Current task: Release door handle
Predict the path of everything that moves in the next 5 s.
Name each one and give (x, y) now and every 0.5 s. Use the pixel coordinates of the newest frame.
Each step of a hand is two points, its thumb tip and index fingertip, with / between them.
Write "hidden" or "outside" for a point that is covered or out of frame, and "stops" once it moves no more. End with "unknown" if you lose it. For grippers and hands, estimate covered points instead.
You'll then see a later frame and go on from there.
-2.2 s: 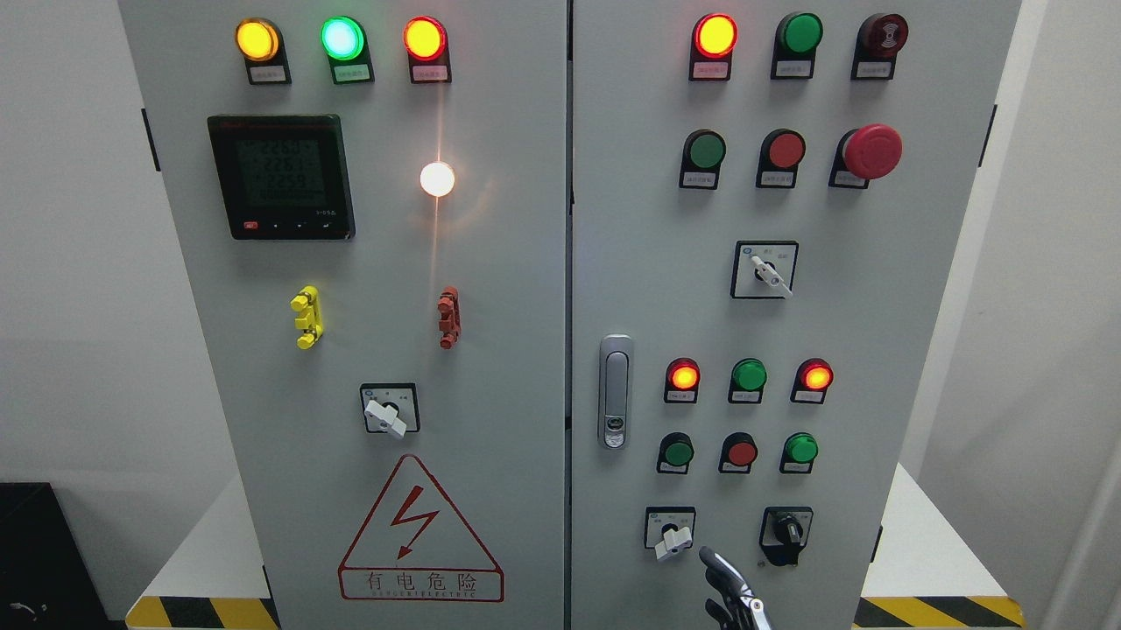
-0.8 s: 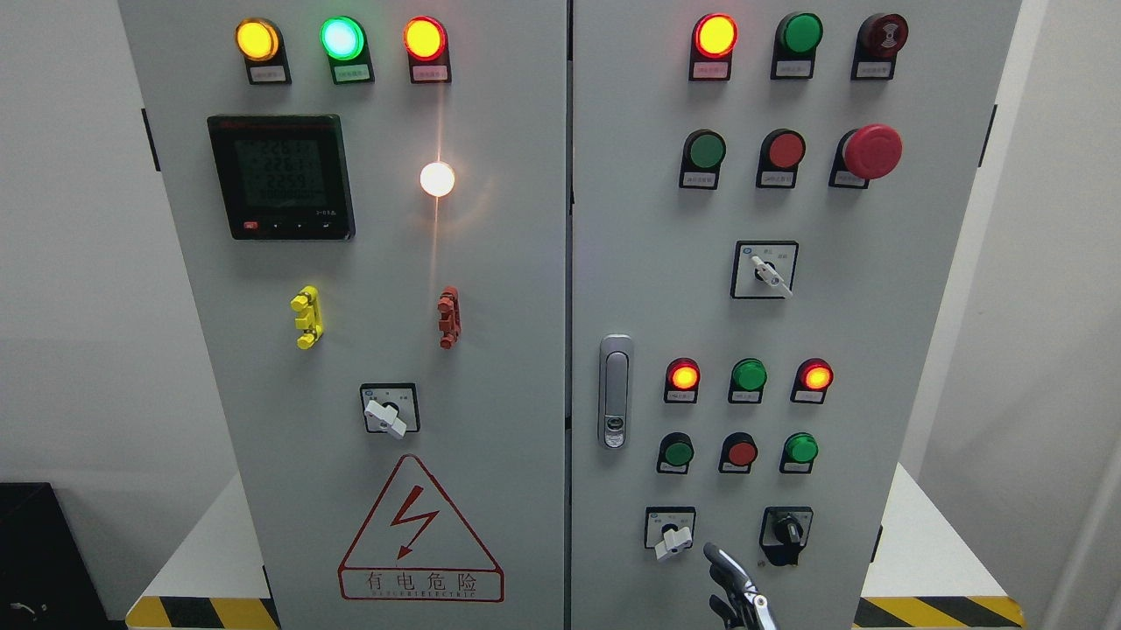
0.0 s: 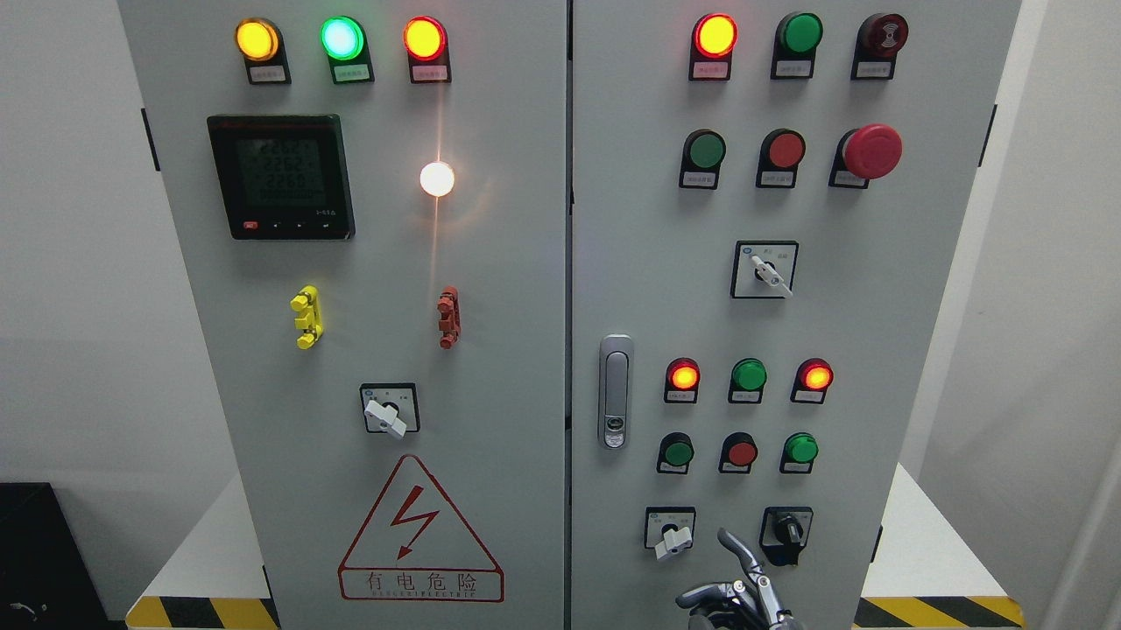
grey robot hand: (674, 628)/(720, 532) (660, 613)/(702, 516) (622, 593)/(666, 488) (608, 576)/(652, 472) (595, 558)/(637, 456) (584, 537)/(623, 437) (577, 521)/(613, 421) stops

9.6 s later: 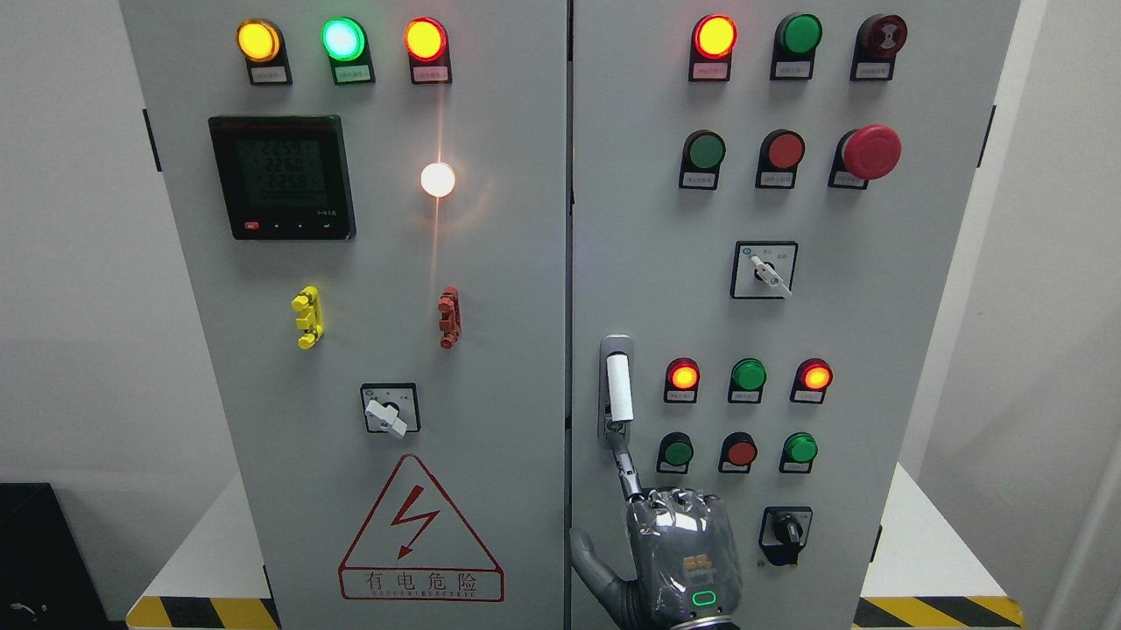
grey robot hand: (573, 532)/(613, 432) (574, 536)/(613, 435) (575, 537)/(613, 436) (575, 537)/(613, 436) (575, 536)/(613, 436) (575, 531)/(614, 437) (576, 525)/(615, 442) (575, 525)/(614, 455) (581, 525)/(614, 476) (586, 518)/(627, 495) (589, 496)/(642, 489)

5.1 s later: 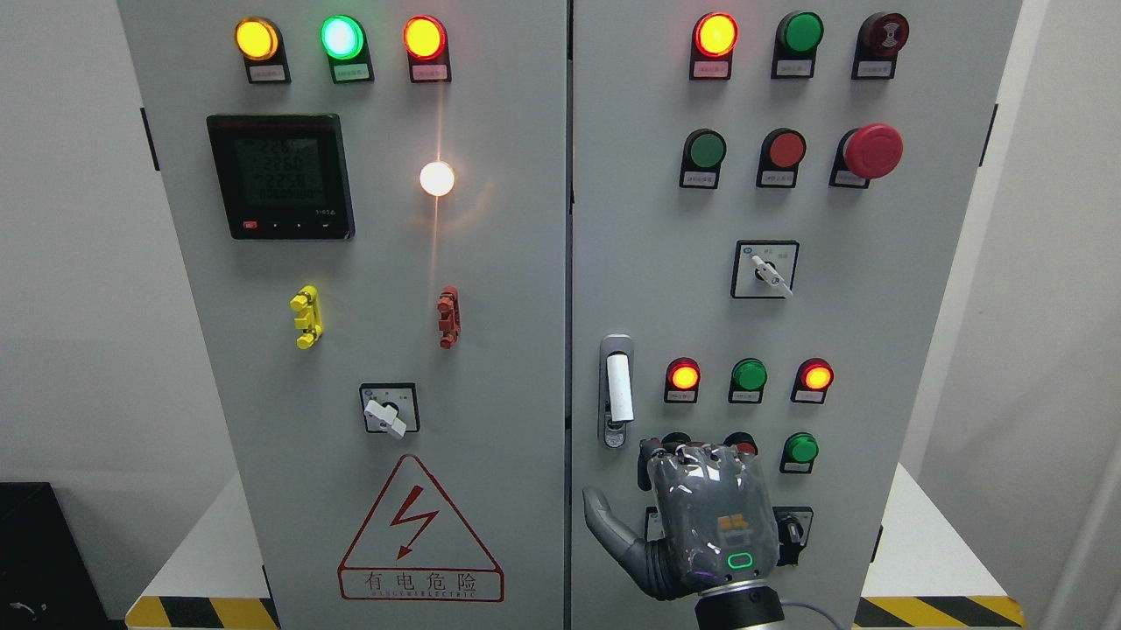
grey robot hand: (590, 490)/(645, 485) (602, 460)/(658, 473) (601, 443)/(664, 467) (599, 429)/(662, 462) (597, 418)/(660, 455) (599, 413)/(659, 448) (599, 413)/(659, 446) (601, 411)/(659, 446) (605, 410)/(662, 446) stops

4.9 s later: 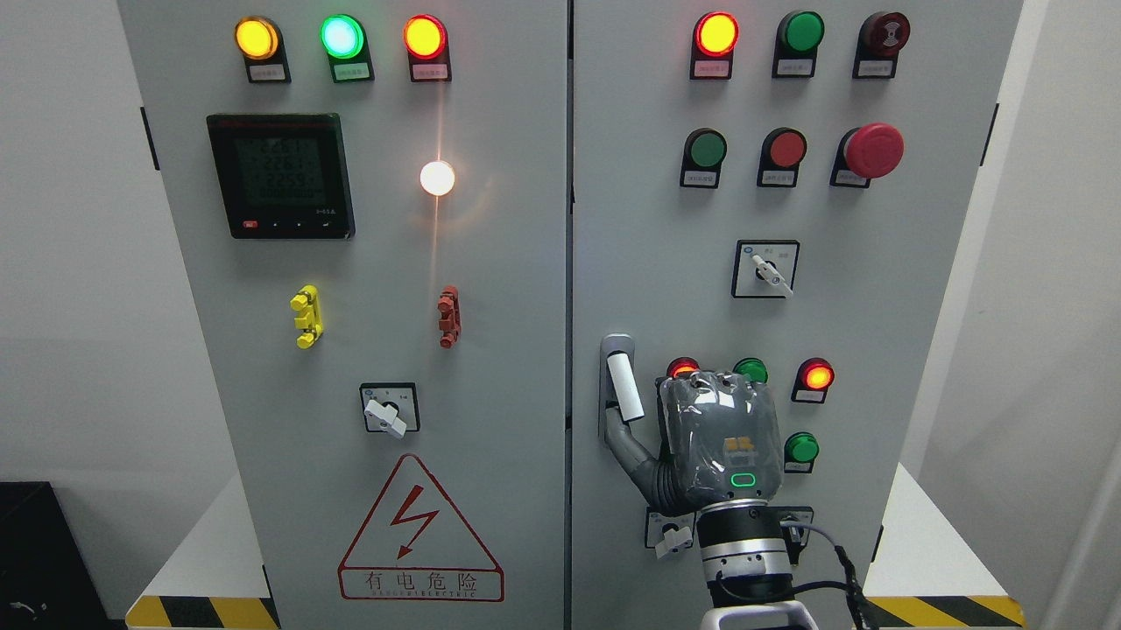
grey robot hand: (611, 409)/(667, 446) (617, 408)/(671, 445) (624, 404)/(676, 441) (627, 403)/(679, 439) (630, 402)/(682, 437) (634, 399)/(687, 436) (638, 397)/(689, 433) (640, 393)/(691, 430) (643, 390)/(693, 428) stops

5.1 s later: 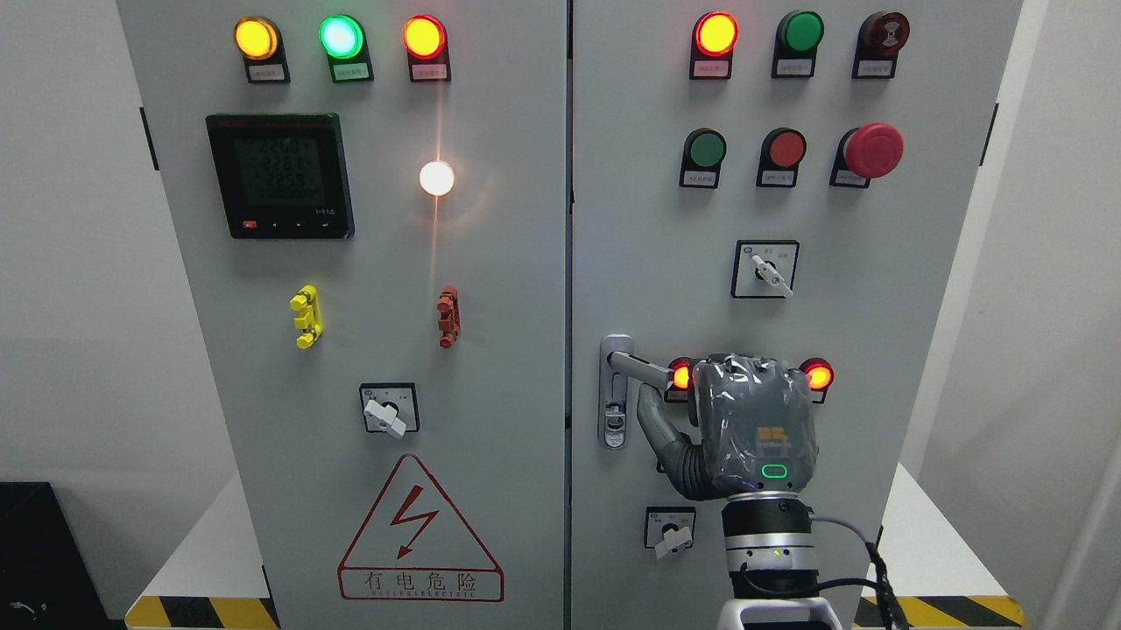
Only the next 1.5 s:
grey robot hand: (646, 385)/(695, 423) (646, 387)/(695, 425) (648, 402)/(697, 439) (648, 465)/(693, 471)

